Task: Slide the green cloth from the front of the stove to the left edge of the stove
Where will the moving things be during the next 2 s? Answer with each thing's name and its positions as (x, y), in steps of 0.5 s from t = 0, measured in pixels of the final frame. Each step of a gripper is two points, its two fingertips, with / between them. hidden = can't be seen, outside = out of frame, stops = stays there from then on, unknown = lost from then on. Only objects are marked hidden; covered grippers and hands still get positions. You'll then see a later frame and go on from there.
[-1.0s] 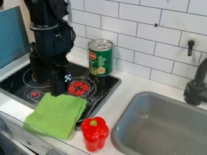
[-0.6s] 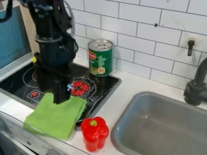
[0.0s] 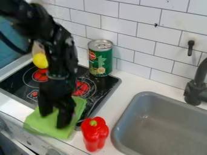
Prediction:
green cloth: (56, 116) (55, 116) (44, 109) (19, 96) (4, 89)
black robot gripper: (44, 116)/(61, 128) (45, 116)/(60, 130) (33, 109)/(47, 123) (11, 97)/(20, 109) (0, 88)/(4, 99)

